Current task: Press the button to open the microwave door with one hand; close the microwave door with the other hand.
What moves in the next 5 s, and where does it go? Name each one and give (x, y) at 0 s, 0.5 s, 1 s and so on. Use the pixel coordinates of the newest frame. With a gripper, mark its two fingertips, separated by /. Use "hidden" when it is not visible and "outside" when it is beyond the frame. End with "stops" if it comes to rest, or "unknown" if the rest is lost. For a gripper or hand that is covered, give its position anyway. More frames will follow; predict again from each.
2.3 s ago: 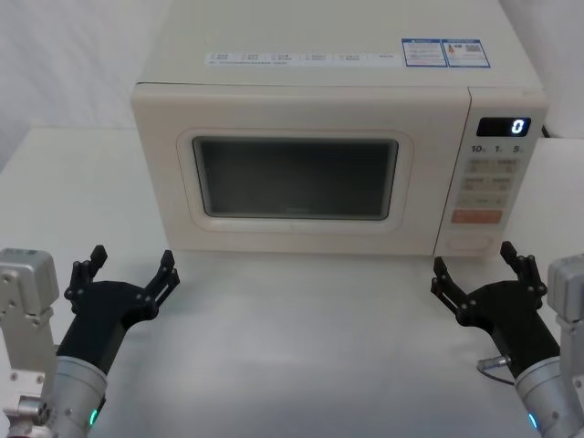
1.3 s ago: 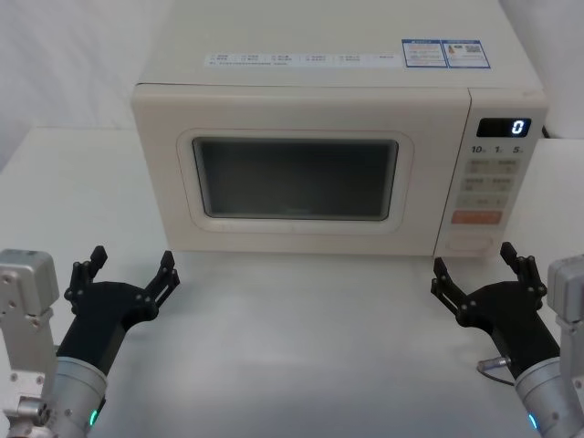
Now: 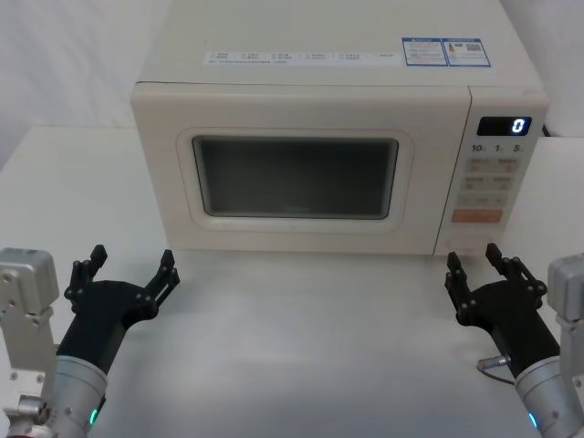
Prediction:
right gripper: (453, 255)/(492, 246) (465, 254)/(482, 249) (471, 253)/(478, 251) (470, 255)/(478, 253) (475, 255)/(483, 254) (475, 250)/(482, 249) (474, 249)/(481, 247) (470, 251)/(477, 249) (466, 248)/(472, 246) (464, 243)/(471, 242) (466, 238)/(473, 237)

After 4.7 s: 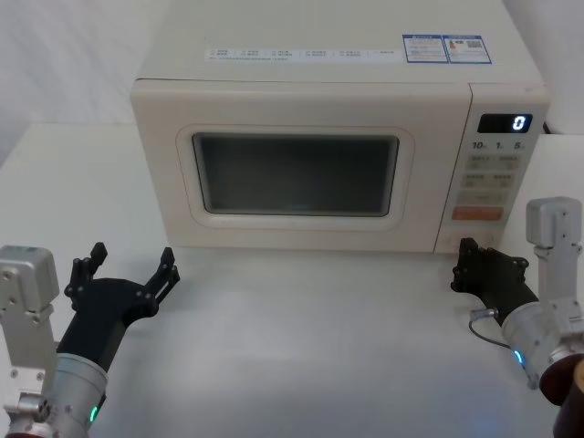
cream microwave door: (301, 169) (301, 169) (301, 169) (298, 170) (276, 188) (228, 232) (180, 276) (185, 276) stops
right gripper: (464, 241)/(470, 240) (467, 236)/(474, 235) (471, 239)/(477, 238) (465, 237)/(471, 236) (461, 238)/(468, 237) (462, 241)/(468, 240) (463, 244)/(469, 243) (469, 251)/(475, 250) (514, 221)/(520, 220) (535, 206)/(541, 205) (530, 206)/(539, 205)

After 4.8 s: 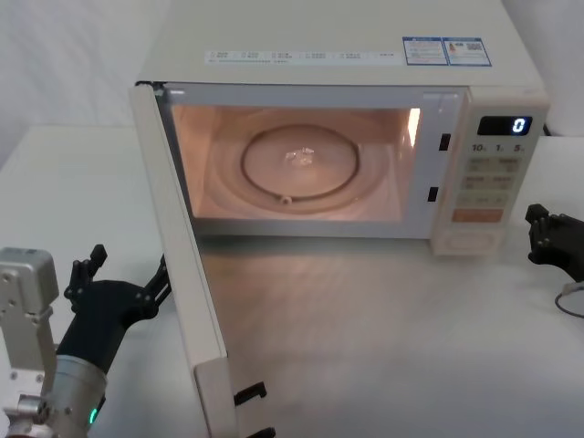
left gripper: (100, 247)/(168, 252) (100, 245)/(168, 250) (100, 245)/(168, 250) (100, 248)/(168, 252) (100, 249)/(168, 253) (102, 249)/(166, 253) (111, 248)/(156, 252) (125, 250)/(141, 252) (129, 250)/(136, 251) (118, 254)/(126, 256) (108, 257)/(116, 261)
right gripper: (531, 207)/(537, 206) (528, 204)/(541, 203) (515, 206)/(552, 199) (506, 211)/(560, 199) stops

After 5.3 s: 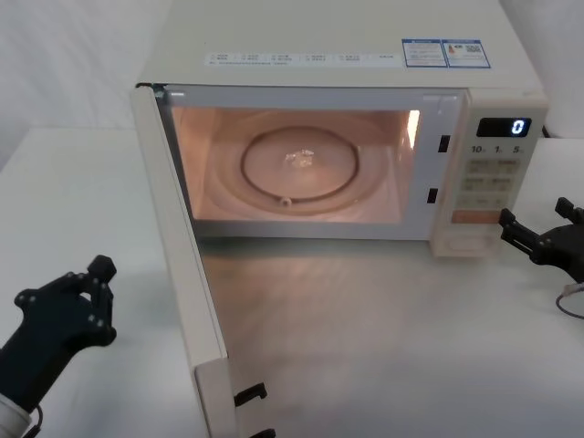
cream microwave door: (185, 276) (185, 276) (224, 270) (261, 236) (297, 202) (301, 188) (302, 178) (302, 173) (303, 171) stops
left gripper: (102, 259)/(110, 265) (137, 262)/(146, 269) (205, 258)/(214, 267) (297, 222)/(305, 230) (388, 186)/(395, 193) (427, 170)/(434, 177) (432, 157)/(438, 163) (431, 145)/(437, 150) (437, 130)/(443, 137) (441, 127)/(447, 133) (437, 126)/(444, 132)

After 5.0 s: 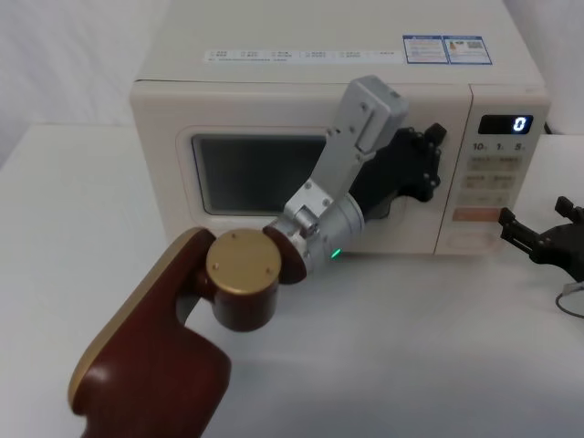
left gripper: (437, 126)/(443, 131) (407, 157)/(414, 163) (302, 188)/(309, 192) (194, 218)/(201, 221) (138, 236)/(145, 237) (126, 240)/(133, 241) (128, 243)/(134, 243) (128, 243)/(136, 243) (126, 242)/(139, 243) (114, 239)/(153, 241) (101, 240)/(165, 242)

